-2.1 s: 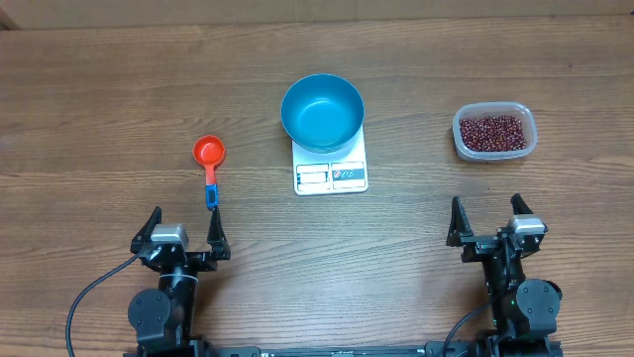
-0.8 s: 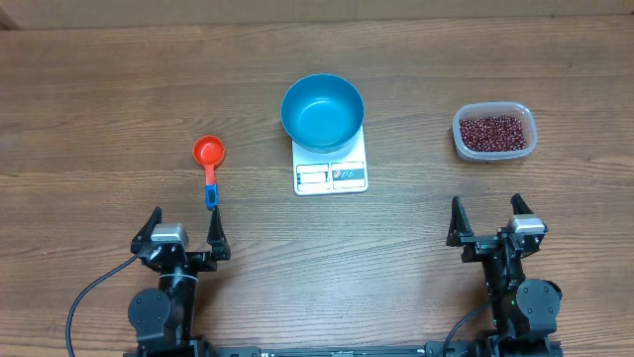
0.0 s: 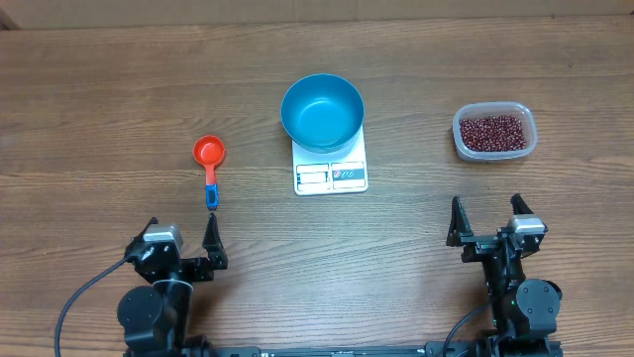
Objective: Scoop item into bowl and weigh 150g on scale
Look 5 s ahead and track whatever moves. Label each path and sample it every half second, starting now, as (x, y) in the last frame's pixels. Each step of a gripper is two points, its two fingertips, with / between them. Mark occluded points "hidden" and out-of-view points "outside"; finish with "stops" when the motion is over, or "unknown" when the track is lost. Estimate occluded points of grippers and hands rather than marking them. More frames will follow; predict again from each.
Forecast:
red measuring scoop with blue handle: (209, 168) (209, 168) (209, 168) (209, 168) (209, 168) (209, 168) (207, 169) (204, 173) (199, 162) (188, 129) (203, 132)
robot's left gripper: (158, 220)/(211, 215) (153, 196)/(206, 191) (140, 162)/(195, 157) (147, 162)/(198, 157) (156, 157)/(204, 153) (166, 158)/(209, 154) (177, 163)/(207, 161) (191, 160)/(191, 160) (193, 155)/(193, 155) (153, 105)/(153, 105) (176, 139)/(177, 139)

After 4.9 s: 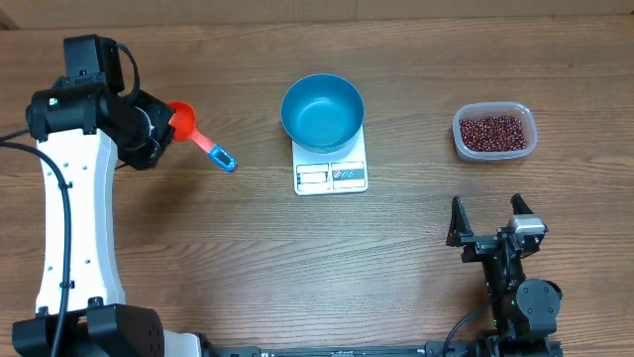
red measuring scoop with blue handle: (197, 132) (226, 133) (244, 131) (247, 126) (256, 120) (266, 114) (298, 114) (324, 114) (330, 114) stops
robot's left gripper: (172, 138)/(172, 137) (198, 138)/(198, 138) (220, 130)/(220, 130) (218, 129)/(218, 129) (218, 130)/(218, 129) (235, 126)/(235, 125) (275, 124)/(275, 124) (297, 125)/(297, 124) (307, 125)/(307, 124) stops
robot's right gripper: (458, 199)/(512, 196) (458, 199)/(512, 196) (458, 195)/(510, 190) (475, 160)/(527, 156) (416, 126)/(433, 115) (379, 118)/(386, 129) (349, 118)/(361, 133) (351, 119)/(360, 130) (353, 122)/(358, 128) stops

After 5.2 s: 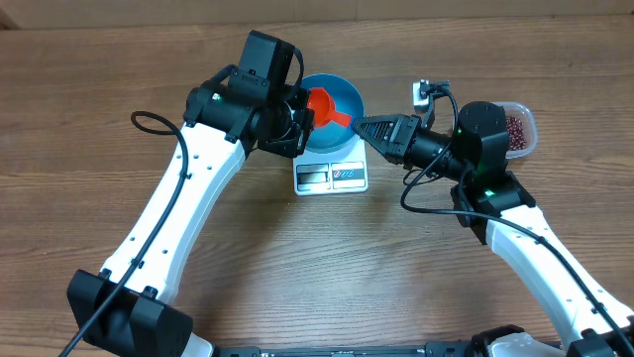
red measuring scoop with blue handle: (335, 115) (360, 119) (384, 122) (415, 122) (461, 112) (474, 114) (489, 118) stops
robot's left gripper: (311, 125)/(311, 124) (304, 145)/(321, 93) (276, 131)/(304, 85) (261, 121)/(301, 89) (250, 124)/(295, 98) (263, 122)/(279, 118) (306, 136)/(306, 136) (340, 143)/(340, 144) (339, 165)/(340, 165) (339, 167)/(340, 167) (335, 176)/(335, 177)
robot's right gripper: (356, 125)/(356, 125) (357, 128)/(357, 128) (375, 135)/(375, 135) (427, 136)/(427, 136) (462, 123)/(462, 123) (466, 130)/(466, 130) (485, 133)/(485, 133) stops

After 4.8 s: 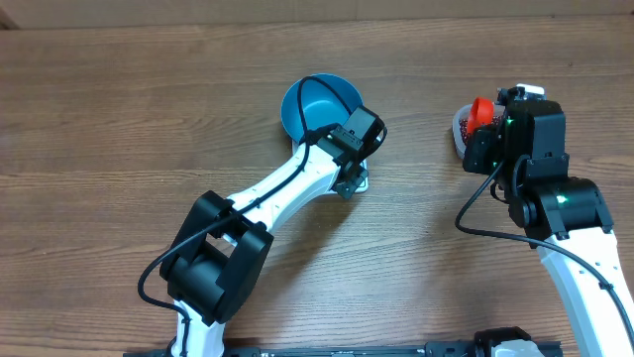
robot's left gripper: (336, 173)/(337, 173) (336, 175)/(336, 175) (338, 172)/(338, 172) (339, 171)/(339, 171) (338, 169)/(338, 169) (337, 171)/(337, 171) (335, 171)/(335, 172) (336, 173)/(336, 173) (325, 152)/(355, 173) (252, 129)/(306, 149) (258, 133)/(312, 154)

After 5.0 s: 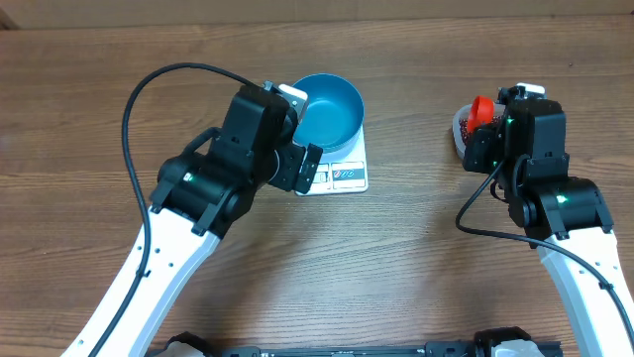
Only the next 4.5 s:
red measuring scoop with blue handle: (489, 120) (489, 120) (489, 121) (489, 121) (489, 121) (489, 121) (490, 121) (514, 131) (524, 131) (530, 120)
robot's left gripper: (258, 133)/(312, 154) (260, 135)/(313, 155) (261, 142)/(313, 163) (256, 149)/(310, 173) (260, 151)/(312, 174) (266, 155)/(316, 176) stops
robot's right gripper: (483, 133)/(483, 133) (483, 133)/(483, 133) (483, 134)/(483, 134) (483, 134)/(483, 134) (483, 134)/(483, 134) (483, 134)/(483, 134) (483, 134)/(483, 134) (510, 141)/(510, 141) (527, 138)/(527, 138) (529, 124)/(529, 124)

